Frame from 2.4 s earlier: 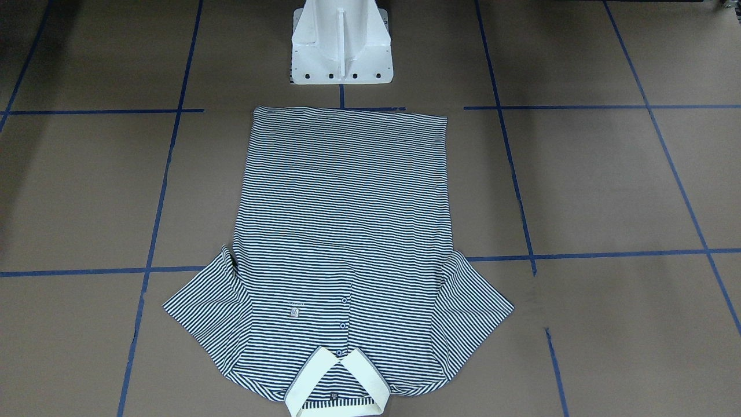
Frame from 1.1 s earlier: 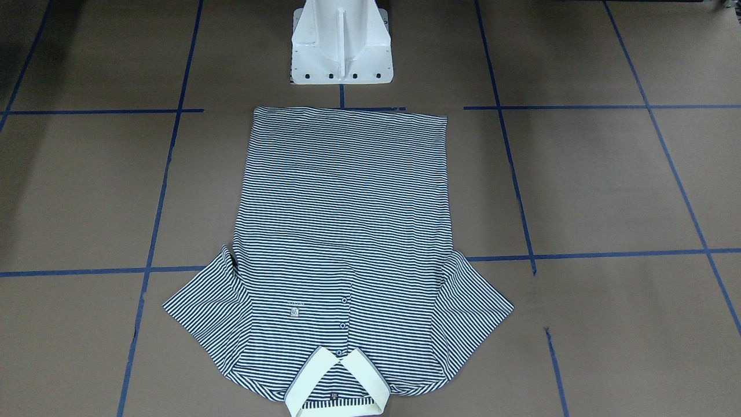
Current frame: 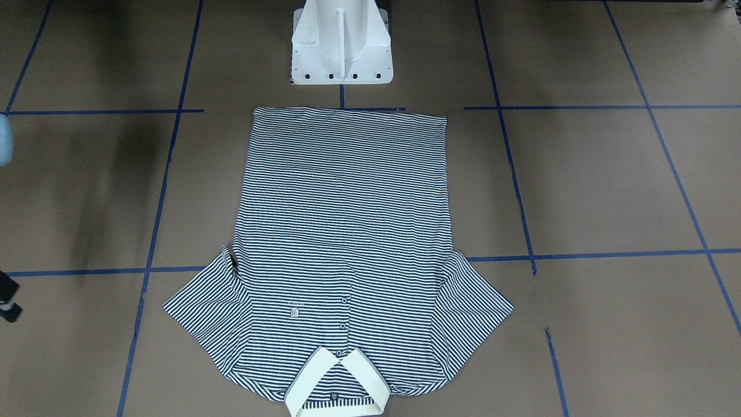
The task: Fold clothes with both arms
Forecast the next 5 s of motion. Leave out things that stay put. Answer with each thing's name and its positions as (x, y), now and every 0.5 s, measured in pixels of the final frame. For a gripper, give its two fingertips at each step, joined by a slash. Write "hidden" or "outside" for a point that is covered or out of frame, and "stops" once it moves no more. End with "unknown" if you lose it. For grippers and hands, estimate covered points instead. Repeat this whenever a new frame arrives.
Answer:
robot's left gripper: outside outside outside/(740, 193) stops
robot's right gripper: (9, 315)/outside (138, 330)/(98, 330) (185, 316)/(151, 316) (182, 312)/(153, 312) (183, 310)/(155, 309) (180, 308)/(154, 308) (174, 308)/(167, 307) (177, 307)/(177, 307) (237, 293)/(237, 293) (283, 307)/(282, 307) (300, 305)/(294, 303)

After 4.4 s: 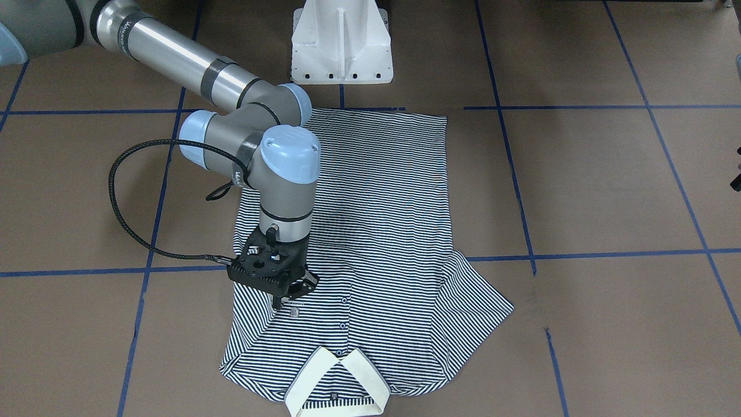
robot's left gripper: outside/(737, 192) outside/(736, 191) outside/(733, 193) (733, 242)/(683, 223) (636, 282)/(597, 273) (555, 305)/(524, 303) (532, 312)/(505, 310) (522, 311)/(497, 310) (520, 310)/(495, 309) stops
robot's right gripper: (279, 306)/(279, 306) (297, 305)/(294, 305) (311, 309)/(279, 302) (213, 313)/(157, 313) (60, 293)/(1, 306) (31, 281)/outside stops

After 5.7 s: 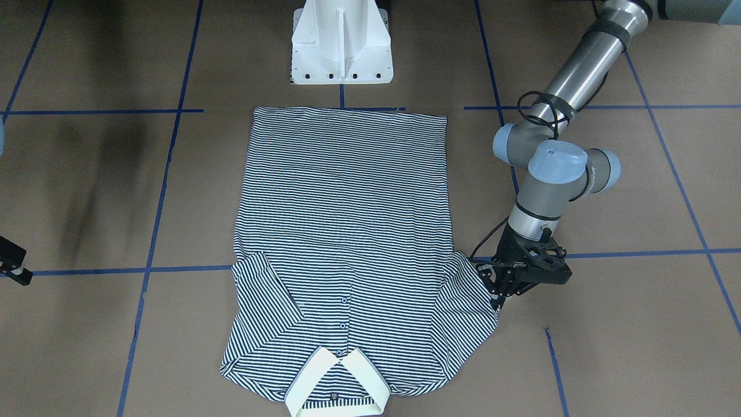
robot's left gripper: (493, 309)/(493, 309) (444, 299)/(443, 299) (393, 297)/(392, 297) (401, 286)/(377, 286) (442, 245)/(398, 237) (463, 196)/(423, 186) (448, 145)/(416, 140) (449, 130)/(428, 128) (451, 127)/(430, 125) (445, 126)/(432, 124) (437, 124)/(436, 124)
robot's right gripper: (29, 282)/outside (28, 282)/outside (27, 282)/outside (27, 285)/outside (97, 260)/(47, 266) (202, 159)/(163, 162) (246, 113)/(216, 112) (262, 107)/(232, 104) stops

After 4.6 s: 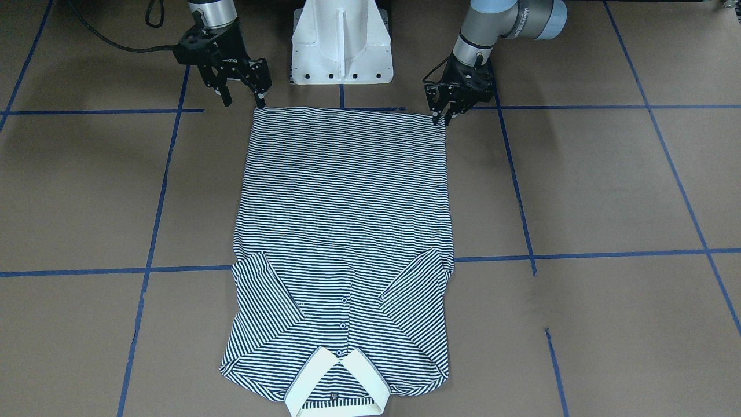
striped polo shirt: (340, 257) (340, 257) (340, 257) (340, 257) (340, 257) (340, 257) (340, 249) (338, 227) (339, 237) (339, 246) (339, 254)
robot's left gripper: (444, 126)/(433, 125) (436, 124)/(436, 124) (437, 125)/(436, 125) (439, 129)/(438, 129) (438, 130)/(438, 130) (439, 131)/(438, 131) (437, 125)/(437, 125) (437, 55)/(437, 55) (445, 62)/(444, 62) (463, 160)/(463, 160) (466, 236)/(465, 236)
robot's right gripper: (262, 109)/(231, 106) (262, 113)/(232, 110) (261, 117)/(237, 115) (264, 116)/(246, 113) (267, 119)/(249, 117) (264, 119)/(256, 118) (261, 112)/(261, 112) (239, 64)/(238, 64) (225, 56)/(225, 56) (205, 165)/(204, 165) (208, 245)/(208, 245)

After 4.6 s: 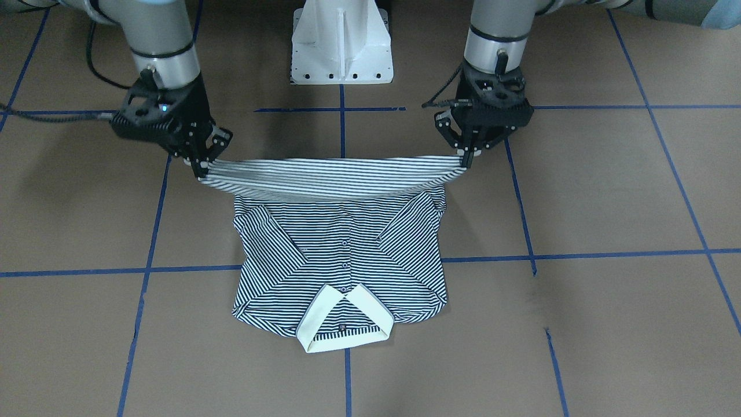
robot's left gripper: (465, 170)/(464, 170) (465, 242)/(465, 242) (462, 285)/(462, 285) (468, 301)/(466, 301) (478, 276)/(458, 272) (495, 209)/(453, 196) (463, 186)/(437, 181) (457, 188)/(436, 186) (450, 195)/(431, 193) stops
robot's right gripper: (204, 176)/(203, 176) (210, 251)/(209, 251) (218, 293)/(218, 293) (217, 304)/(216, 304) (228, 307)/(199, 304) (207, 293)/(157, 295) (201, 289)/(151, 292) stops

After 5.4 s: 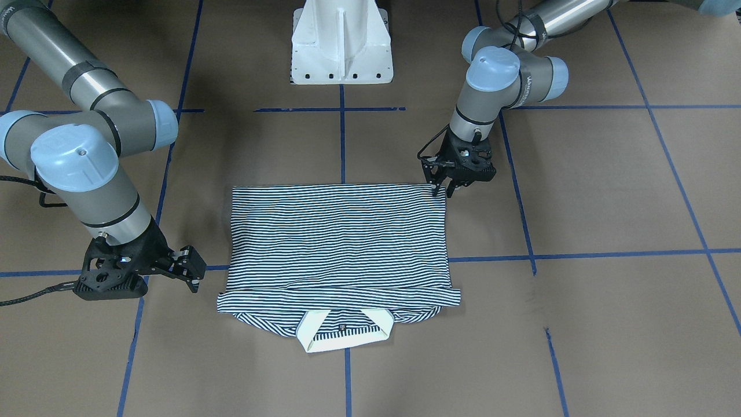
striped polo shirt: (339, 261) (339, 261) (340, 261) (376, 272) (405, 289) (420, 299) stops
robot's left gripper: (446, 197)/(433, 196) (438, 194)/(435, 194) (445, 198)/(444, 198) (501, 250)/(501, 250) (540, 333)/(540, 333) (564, 355)/(544, 352) (585, 358)/(533, 347) (585, 358)/(532, 347) (581, 355)/(530, 343) stops
robot's right gripper: (196, 289)/(146, 292) (196, 289)/(147, 292) (197, 289)/(147, 292) (197, 289)/(147, 292) (196, 290)/(146, 292) (202, 291)/(153, 292) (280, 316)/(239, 305) (332, 323)/(300, 309) (337, 318)/(309, 306) (339, 313)/(312, 302) (331, 309)/(326, 307)

